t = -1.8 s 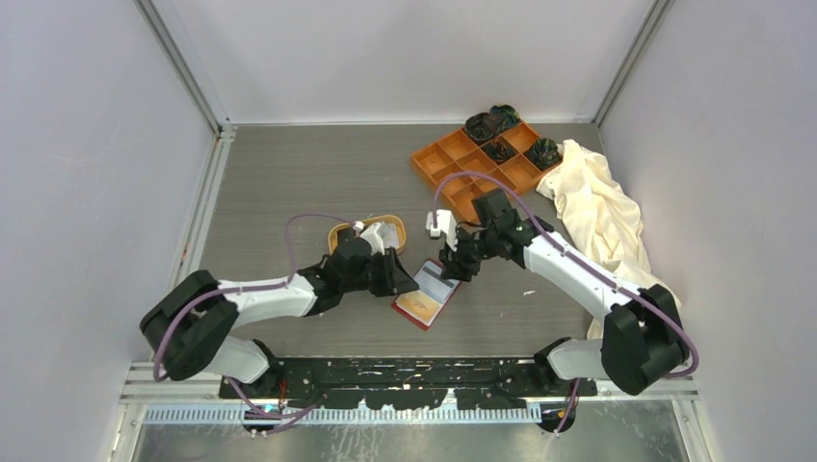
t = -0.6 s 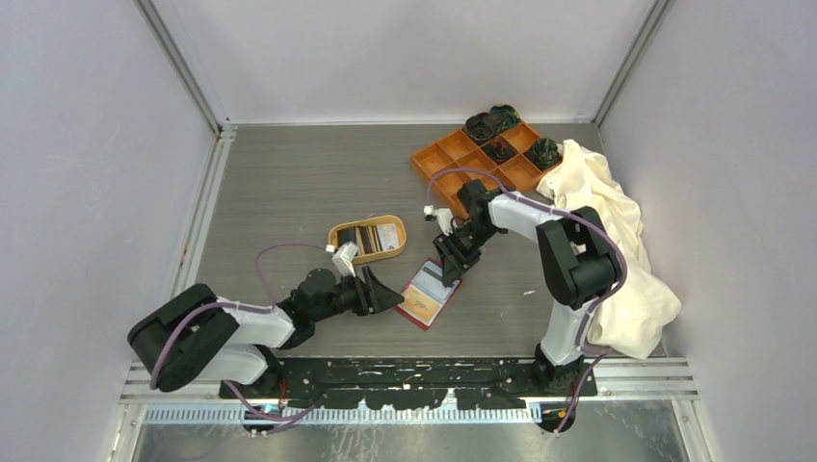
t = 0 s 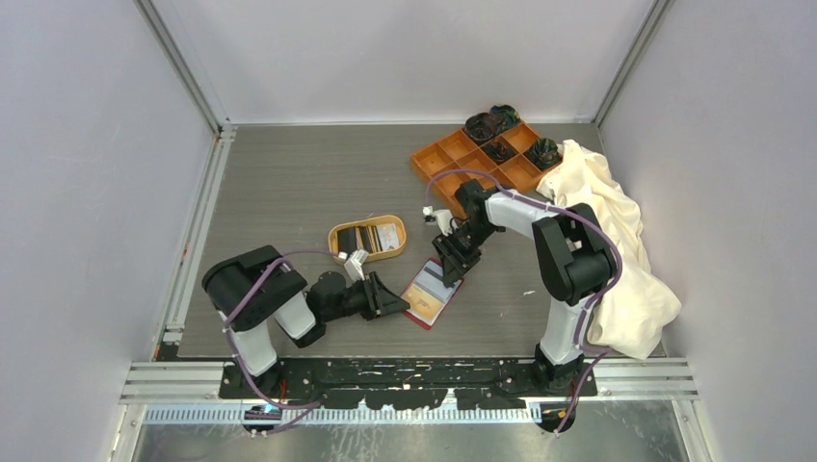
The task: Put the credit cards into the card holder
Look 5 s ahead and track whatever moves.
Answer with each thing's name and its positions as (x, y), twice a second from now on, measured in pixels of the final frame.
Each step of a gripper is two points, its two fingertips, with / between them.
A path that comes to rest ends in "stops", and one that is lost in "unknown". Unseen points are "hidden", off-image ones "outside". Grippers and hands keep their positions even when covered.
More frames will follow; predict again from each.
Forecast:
robot's left gripper: (405, 306)/(409, 304) (401, 299)/(406, 298) (388, 296)/(395, 296) (384, 301)/(393, 301) (386, 291)/(395, 291) (389, 307)/(397, 307) (381, 301)/(389, 301) (386, 301)/(393, 301) (392, 303)/(399, 303) (397, 303)/(406, 303) (403, 298)/(412, 298)
robot's right gripper: (446, 285)/(453, 280) (448, 283)/(456, 276) (446, 285)/(454, 279) (443, 283)/(450, 278) (442, 282)/(448, 277) (443, 287)/(450, 283) (443, 289)/(449, 285) (440, 288)/(446, 285) (435, 286)/(439, 285) stops

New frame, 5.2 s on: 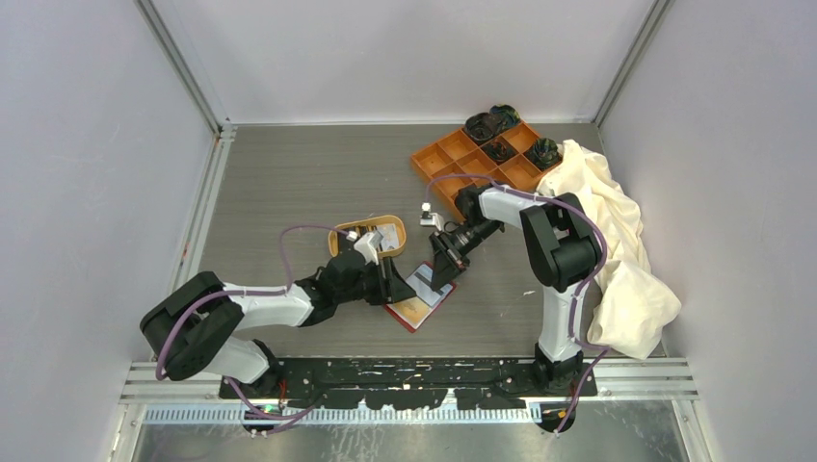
red card holder: (420, 296) (420, 296) (420, 296) (420, 296) (420, 296) (419, 296) (417, 297) (425, 282) stops
robot's left gripper: (403, 293)/(415, 292) (408, 294)/(415, 292) (415, 293)/(418, 293) (418, 292)/(420, 292) (414, 296)/(416, 296) (413, 296)/(416, 296) (404, 292)/(409, 291) (392, 294)/(398, 294) (390, 296)/(396, 296) (392, 302)/(399, 302) (401, 299)/(407, 299)
robot's right gripper: (432, 289)/(434, 289) (435, 287)/(440, 286) (438, 286)/(442, 285) (437, 286)/(442, 285) (436, 286)/(441, 285) (433, 287)/(437, 286) (431, 288)/(433, 288) (438, 275)/(438, 275) (443, 271)/(443, 271) (434, 278)/(438, 276) (430, 286)/(433, 285)

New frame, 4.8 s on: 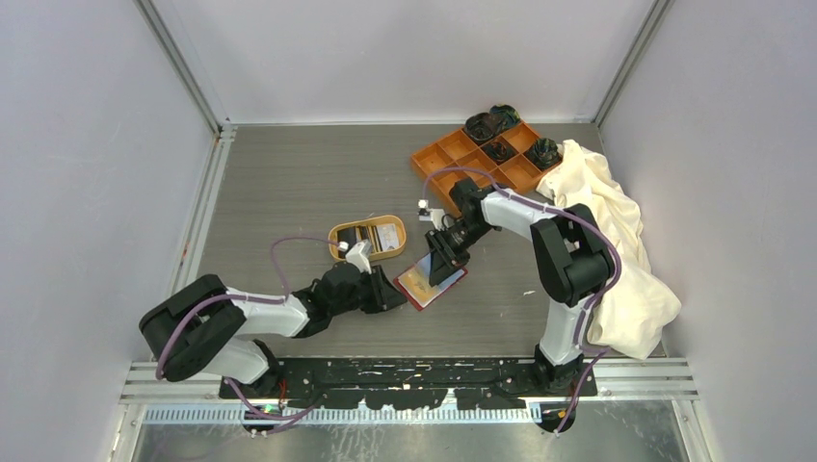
robot's left gripper: (399, 299)/(406, 298) (400, 298)/(407, 298) (388, 283)/(396, 282) (367, 274)/(383, 273) (362, 280)/(378, 279) (344, 231)/(365, 232) (307, 228)/(338, 237) (299, 232)/(329, 241) stops
robot's right gripper: (431, 284)/(435, 283) (430, 287)/(433, 286) (431, 289)/(434, 285) (435, 298)/(434, 282) (426, 287)/(429, 277) (399, 241)/(414, 213) (370, 230)/(387, 226) (365, 234)/(378, 234) (359, 238)/(370, 238) (351, 237)/(361, 240) (348, 239)/(359, 243)

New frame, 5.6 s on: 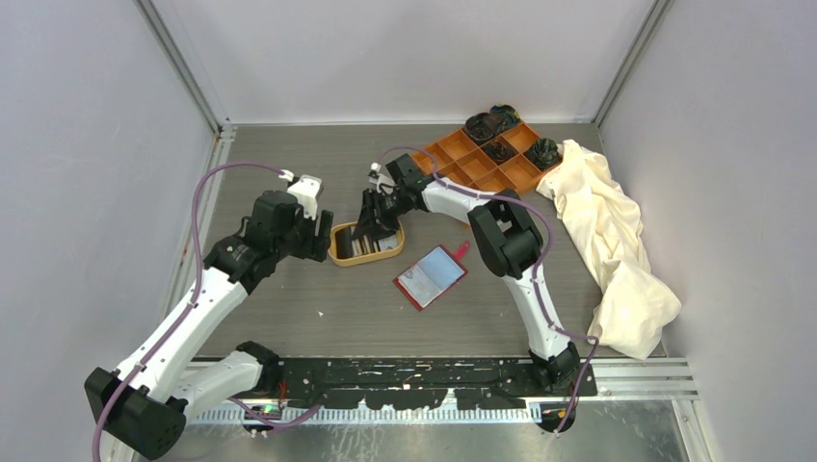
black credit card: (366, 239) (375, 239) (379, 236) (388, 222) (405, 221) (419, 233) (413, 237) (411, 245) (412, 266) (415, 273) (432, 262)
robot's left gripper: (301, 234)/(329, 242) (301, 234)/(329, 242) (302, 234)/(329, 242) (301, 234)/(329, 243) (307, 234)/(338, 246) (370, 256)/(385, 263) (406, 265)/(416, 275) (413, 260)/(415, 262) (412, 281)/(412, 281) (410, 283)/(415, 289) (375, 294)/(388, 293)
robot's right gripper: (354, 238)/(364, 242) (363, 235)/(371, 238) (374, 235)/(376, 235) (386, 220)/(386, 220) (408, 217)/(408, 217) (423, 233)/(423, 233) (418, 234)/(418, 234) (411, 244)/(411, 244) (419, 263)/(419, 254) (421, 261)/(421, 261) (437, 250)/(437, 250)

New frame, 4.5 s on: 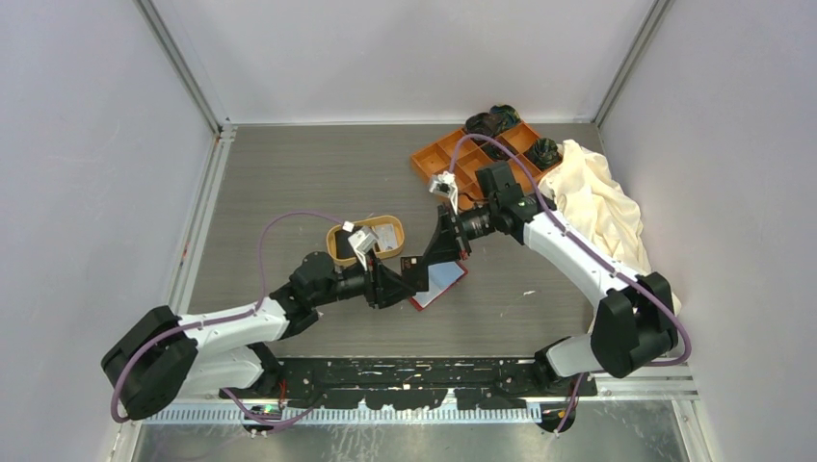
black credit card: (415, 273) (433, 262) (440, 267) (439, 273) (439, 274) (439, 274) (438, 276) (438, 275) (439, 272) (441, 275) (437, 283)
robot's left gripper: (409, 282)/(415, 289) (375, 295)/(388, 294) (382, 308)/(397, 302) (393, 293)/(406, 287) (396, 284)/(404, 281) (397, 283)/(405, 280) (399, 281)/(404, 280) (399, 282)/(404, 280) (393, 290)/(411, 287) (392, 299)/(409, 296) (403, 297)/(409, 296)
robot's right gripper: (421, 261)/(421, 261) (437, 250)/(438, 250) (444, 256)/(444, 256) (443, 261)/(443, 261) (444, 262)/(444, 262) (447, 261)/(447, 261) (444, 265)/(444, 265) (449, 266)/(449, 266) (448, 262)/(448, 262) (450, 266)/(450, 266) (445, 274)/(445, 274)

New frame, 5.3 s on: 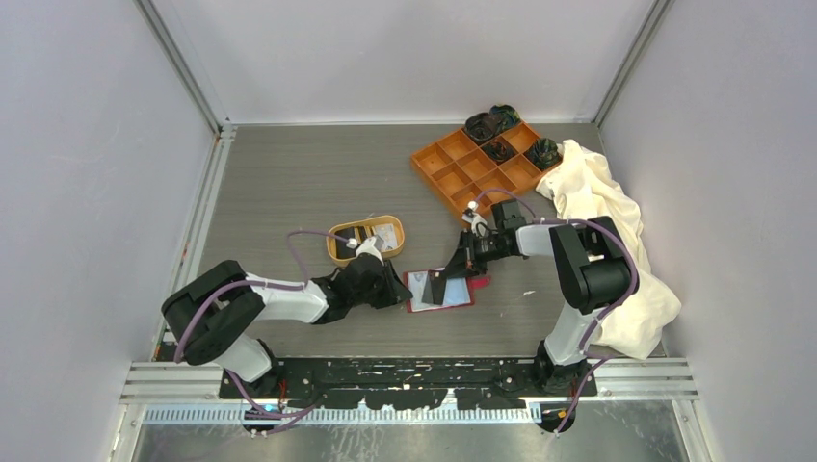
robot's left gripper: (406, 297)/(411, 295) (407, 294)/(411, 292) (406, 291)/(410, 290) (406, 291)/(411, 290) (385, 294)/(398, 293) (387, 301)/(398, 320) (413, 306)/(415, 329) (423, 302)/(424, 321) (423, 300)/(426, 320) (391, 287)/(409, 297) (400, 299)/(412, 300)

